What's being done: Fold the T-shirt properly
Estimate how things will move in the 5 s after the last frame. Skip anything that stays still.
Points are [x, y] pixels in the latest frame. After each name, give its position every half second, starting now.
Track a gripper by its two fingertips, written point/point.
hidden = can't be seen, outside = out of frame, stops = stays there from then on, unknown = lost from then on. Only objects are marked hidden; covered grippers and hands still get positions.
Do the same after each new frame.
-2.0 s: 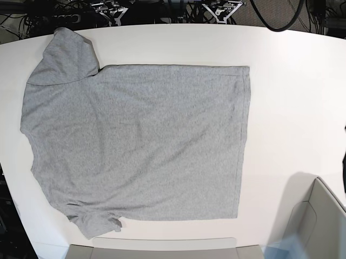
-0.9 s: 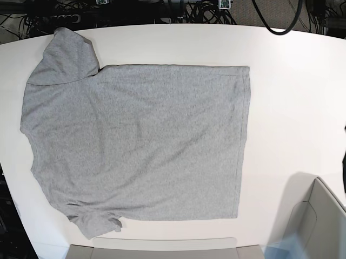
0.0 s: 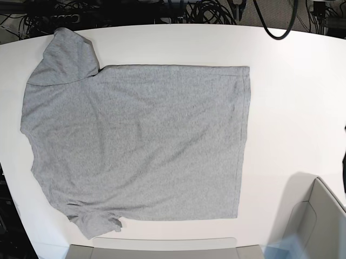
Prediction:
robot's left gripper: [240, 10]/[238, 10] [250, 47]/[246, 47] [244, 61]/[240, 60] [240, 67]/[237, 67] [240, 65]/[236, 65] [241, 66]/[237, 66] [241, 66]/[237, 66] [239, 77]/[231, 78] [253, 79]/[246, 81] [247, 74]/[241, 76] [241, 70]/[236, 71]
robot's right gripper: [98, 4]/[98, 4] [75, 26]/[68, 26] [50, 32]/[43, 28] [49, 47]/[43, 42] [49, 48]/[43, 44] [55, 54]/[49, 49] [65, 51]/[60, 45] stops

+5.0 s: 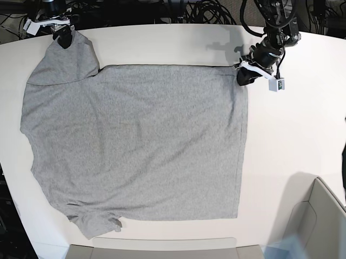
grey T-shirt: [134, 138] [138, 135] [143, 131] [144, 137] [146, 146] [149, 154] [149, 158] stops
robot's left gripper: [241, 70]/[236, 71] [242, 72]/[242, 72] [259, 60]/[258, 60] [263, 80]/[262, 81] [274, 104]/[273, 104] [267, 128]/[267, 128] [252, 143]/[251, 143] [250, 145]/[249, 145] [254, 144]/[247, 147] [260, 142]/[252, 144] [258, 127]/[250, 128]
robot's right gripper: [64, 48]/[59, 44] [58, 49]/[58, 49] [55, 53]/[54, 53] [42, 67]/[42, 67] [43, 105]/[42, 105] [42, 137]/[41, 137] [41, 155]/[40, 155] [54, 172]/[53, 172] [69, 168]/[56, 168] [46, 153]/[31, 150] [33, 128]/[21, 121]

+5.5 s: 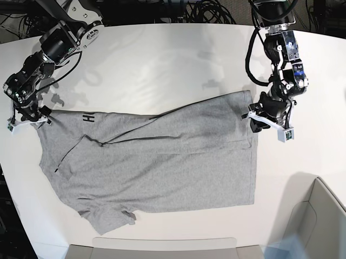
grey T-shirt: [149, 159] [149, 159] [148, 158] [148, 158] [150, 156] [154, 151] [156, 145] [158, 141] stops
robot's left gripper: [256, 126]/[248, 128] [256, 126]/[248, 128] [252, 114]/[245, 117] [254, 123]/[247, 126] [242, 120]/[241, 120] [261, 117]/[260, 117] [269, 109]/[268, 109] [272, 105]/[271, 105] [271, 103]/[270, 103] stops
robot's right gripper: [40, 123]/[31, 114] [44, 123]/[35, 114] [42, 121]/[32, 112] [42, 121]/[32, 113] [45, 120]/[40, 117] [44, 113]/[43, 112] [50, 95]/[48, 94] stops

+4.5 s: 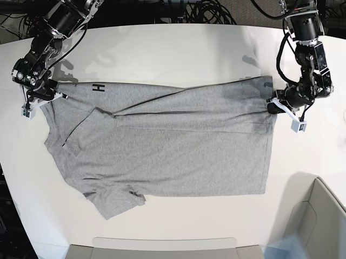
grey T-shirt: [158, 140] [158, 140] [158, 140] [158, 139] [158, 139] [160, 138] [168, 133] [170, 127] stops
robot's left gripper: [271, 101]/[270, 101] [271, 101]/[271, 101] [272, 101]/[270, 101] [278, 105]/[271, 104] [282, 128]/[277, 127] [278, 122]/[274, 122] [278, 123]/[274, 122] [278, 123]/[274, 123] [278, 123]/[274, 122] [278, 123]/[274, 123] [271, 126]/[266, 126]
robot's right gripper: [49, 94]/[48, 93] [49, 94]/[47, 93] [51, 94]/[49, 93] [42, 101]/[32, 97] [65, 159]/[54, 157] [88, 162]/[78, 160] [100, 136]/[90, 136] [102, 135]/[90, 136] [73, 167]/[63, 164] [89, 159]/[80, 156] [101, 166]/[93, 162]

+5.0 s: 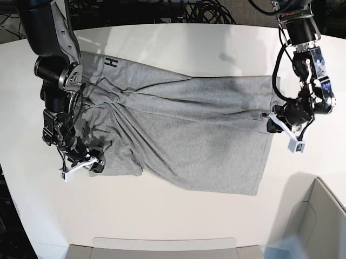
robot's left gripper: [271, 126]/[266, 126] [259, 175]/[251, 174] [268, 182]/[257, 182] [262, 162]/[251, 160] [259, 124]/[253, 123] [270, 143]/[264, 143] [270, 169]/[259, 169] [249, 158]/[242, 156] [262, 161]/[261, 161] [268, 168]/[267, 168] [272, 167]/[272, 167]
robot's right gripper: [101, 166]/[93, 162] [101, 163]/[94, 159] [102, 162]/[94, 158] [102, 161]/[94, 158] [98, 160]/[91, 157] [98, 160]/[90, 157] [97, 159]/[90, 156] [97, 159]/[90, 155] [97, 160]/[97, 160] [96, 179]/[96, 179] [90, 175]/[89, 175]

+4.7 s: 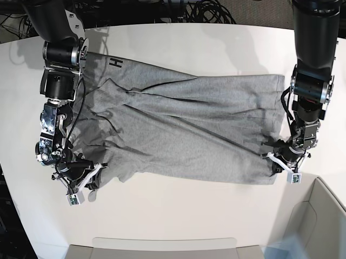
grey T-shirt: [172, 123] [172, 121] [172, 118] [172, 117] [172, 115] [172, 110] [170, 101] [168, 97] stops
robot's left gripper: [272, 168]/[271, 168] [277, 167]/[276, 167] [281, 162]/[280, 162] [273, 157]/[272, 157] [282, 170]/[282, 170] [287, 157]/[286, 156] [287, 134]/[286, 133] [292, 116]/[291, 116] [292, 102]/[289, 101] [295, 108]/[285, 103] [292, 103]/[283, 100]
robot's right gripper: [95, 184]/[95, 184] [89, 173]/[89, 173] [69, 164]/[68, 164] [67, 158]/[67, 158] [61, 154]/[60, 154] [62, 142]/[61, 142] [63, 120]/[63, 120] [68, 101]/[67, 101] [71, 90]/[70, 90] [77, 89]/[65, 91] [76, 87]/[64, 89]

